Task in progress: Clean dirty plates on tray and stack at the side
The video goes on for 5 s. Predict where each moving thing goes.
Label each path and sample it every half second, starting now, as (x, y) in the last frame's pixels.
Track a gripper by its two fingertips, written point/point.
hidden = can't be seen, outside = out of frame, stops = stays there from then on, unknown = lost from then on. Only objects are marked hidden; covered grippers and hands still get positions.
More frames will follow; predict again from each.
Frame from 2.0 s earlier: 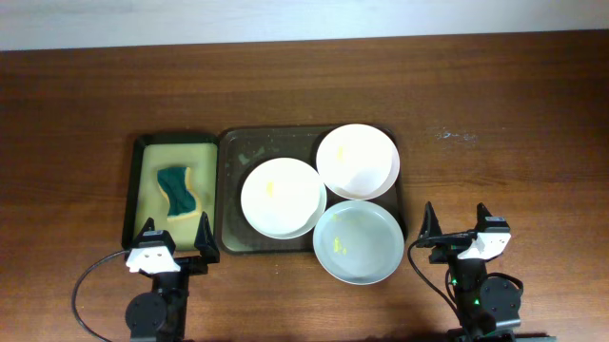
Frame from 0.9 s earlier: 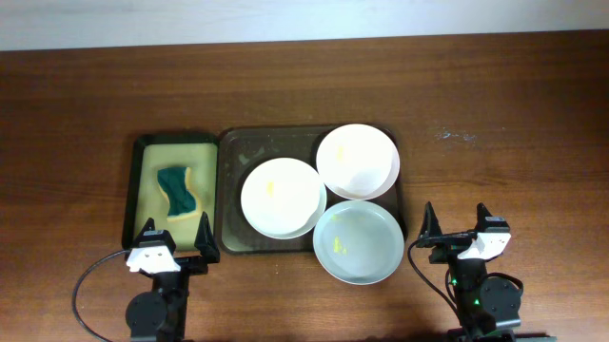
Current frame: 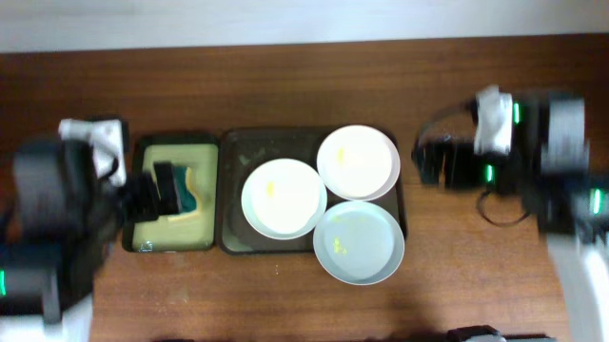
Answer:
green and yellow sponge: (179, 191) (179, 191) (180, 192) (180, 192) (181, 193) (181, 193) (179, 189) (172, 171) (167, 158) (182, 167) (232, 181)
robot's left gripper: (112, 178)/(177, 169) (108, 176)/(140, 163) (145, 197)/(166, 189) (152, 203)/(203, 188) (159, 195)/(187, 183) (164, 196)/(184, 187) (173, 184)/(173, 184) (145, 150)/(145, 150) (164, 155)/(164, 155) (198, 162)/(198, 162) (261, 180)/(261, 180)
robot's right gripper: (412, 152)/(464, 152) (309, 185)/(338, 180) (319, 192)/(323, 192) (319, 188)/(319, 188) (320, 190)/(320, 190) (318, 189)/(321, 189) (311, 189)/(326, 187) (319, 193)/(324, 193) (316, 188)/(316, 188) stops

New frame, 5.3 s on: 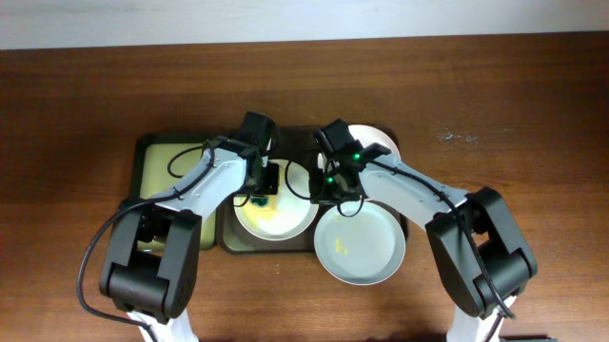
green and yellow sponge: (262, 190) (262, 205) (265, 182) (229, 166) (176, 176) (123, 211) (120, 216) (125, 207) (144, 188) (149, 185) (151, 185)
white plate: (276, 199) (277, 209) (276, 203) (277, 202) (265, 176) (216, 121) (175, 127) (313, 153) (475, 165) stops
pale pink plate: (358, 161) (358, 161) (358, 161) (358, 161) (358, 161) (358, 161) (358, 161) (358, 161) (358, 161) (349, 168) (280, 180)
light blue plate: (359, 241) (359, 241) (359, 241) (359, 241) (359, 241) (359, 241) (359, 241) (359, 241) (359, 241) (359, 249) (360, 258)
robot's left gripper: (260, 187)/(260, 187) (262, 207)/(262, 207) (280, 181)/(280, 181) (279, 210)/(279, 210) (129, 175)/(129, 175) (113, 206)/(113, 206) (109, 207)/(109, 207) (111, 205)/(111, 205) (146, 182)/(146, 182) stops
robot's right gripper: (318, 196)/(318, 196) (316, 199)/(316, 199) (316, 199)/(316, 199) (318, 198)/(319, 198) (318, 201)/(318, 201) (249, 131)/(249, 131) (186, 102)/(186, 102) (402, 99)/(402, 99) (475, 153)/(496, 166) (386, 179)/(398, 180) (293, 193)/(304, 193)

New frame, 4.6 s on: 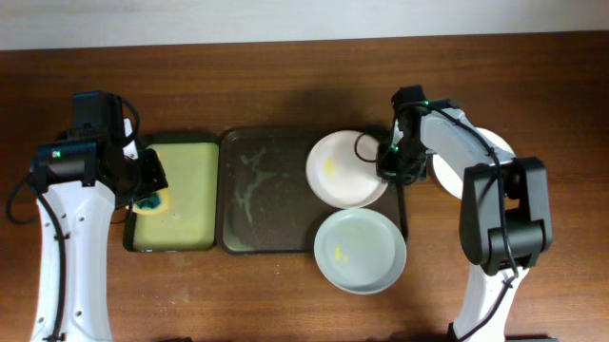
green and yellow sponge: (149, 185) (151, 185) (197, 180) (244, 175) (272, 171) (273, 173) (283, 181) (290, 180) (291, 174) (177, 158) (108, 196)
pale pink plate: (347, 169) (263, 183) (276, 182) (289, 180) (296, 180) (294, 180) (298, 181) (303, 183) (304, 185) (306, 188) (290, 157)
robot's left gripper: (148, 183)/(148, 183) (150, 182)/(150, 182) (164, 179)/(164, 179) (258, 165)/(258, 165) (273, 166)/(273, 166) (275, 170)/(275, 170) (277, 178)/(277, 178) (311, 173)/(311, 173) (289, 173)/(289, 173) (191, 144)/(191, 144) (98, 182)/(98, 182)
robot's right gripper: (384, 183)/(387, 183) (298, 183)/(312, 183) (303, 177)/(304, 176) (336, 175)/(336, 175) (334, 170)/(336, 170) (335, 169)/(335, 169) (335, 169)/(335, 169) (339, 168)/(340, 168) (340, 168)/(340, 168) (331, 180)/(354, 177) (323, 125)/(323, 125)

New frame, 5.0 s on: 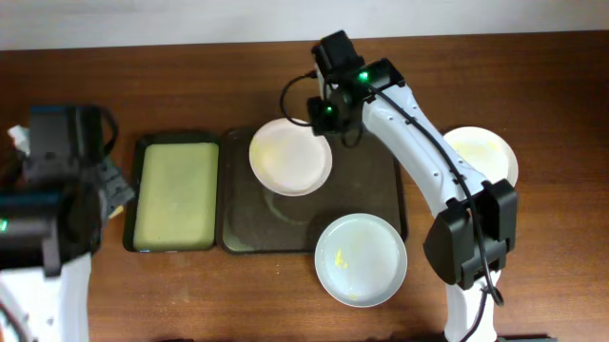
green and yellow sponge: (108, 196) (112, 206) (112, 206) (113, 206) (115, 201) (113, 202) (114, 202) (117, 199) (120, 198) (121, 197) (206, 171)
pale pink plate: (290, 157) (287, 161) (279, 155) (279, 156) (253, 145) (183, 131) (330, 115) (455, 153) (476, 163) stops
light blue plate: (361, 259) (361, 259) (361, 259) (361, 259) (361, 259) (361, 259) (361, 259) (361, 259) (351, 223) (338, 177) (315, 183)
robot's left gripper: (98, 182)/(98, 182) (100, 197)/(101, 196) (101, 197)/(102, 196) (102, 196)/(102, 196) (104, 191)/(104, 191) (98, 194)/(98, 194) (104, 191)/(104, 191) (108, 186)/(108, 186) (110, 185)/(110, 185) (111, 185)/(111, 185) (168, 163)/(168, 163)
robot's right gripper: (323, 125)/(323, 125) (327, 177)/(345, 177) (311, 166)/(327, 167) (313, 167)/(318, 167) (296, 134)/(296, 134) (169, 108)/(170, 107) (291, 115)/(291, 115) (502, 167)/(525, 183) (403, 260)/(431, 267) (384, 224)/(384, 224) (350, 162)/(366, 163)

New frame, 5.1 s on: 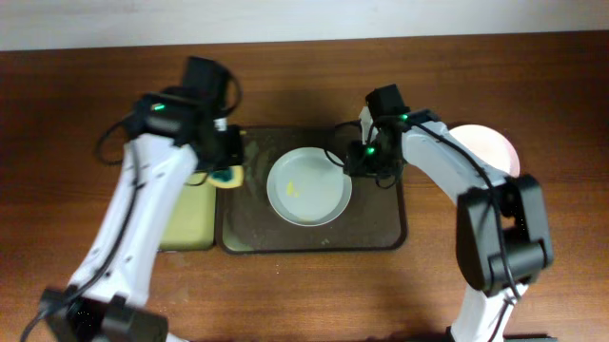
green and yellow sponge: (226, 164) (284, 173) (316, 208) hidden hidden hidden (158, 190) (251, 189) (227, 189) (203, 190) (188, 190)
light blue plate: (309, 186) (308, 188) (315, 197) (286, 168) (248, 139) (205, 119) (311, 130) (467, 159) stops
robot's left gripper: (222, 155)/(222, 155) (286, 168)/(286, 168) (321, 212)/(321, 212) (190, 157)/(190, 157) (93, 200)/(93, 200) (91, 208)/(91, 208) (160, 171)/(160, 171) (248, 177)/(261, 176) (244, 176)/(244, 176) (173, 172)/(218, 167) (177, 167)/(221, 163)
robot's right gripper: (345, 172)/(360, 173) (348, 191)/(348, 191) (351, 190)/(352, 190) (341, 191)/(353, 192) (271, 141)/(271, 141) (207, 101)/(207, 101) (392, 98)/(392, 98) (497, 153)/(529, 170) (505, 136)/(550, 158) (505, 136)/(550, 159) (478, 132)/(524, 149)

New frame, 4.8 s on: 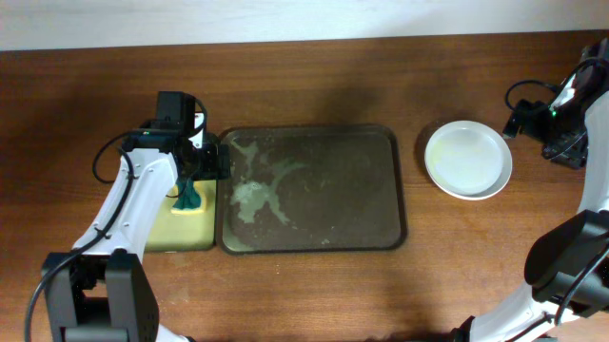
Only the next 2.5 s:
robot's left gripper: (177, 167)/(221, 163) (177, 167)/(222, 163) (178, 165)/(222, 161) (178, 165)/(222, 161) (110, 184)/(176, 175) (147, 210)/(201, 206)
robot's right gripper: (505, 136)/(550, 159) (371, 166)/(427, 143) (431, 197)/(492, 186) (413, 212)/(462, 201) stops

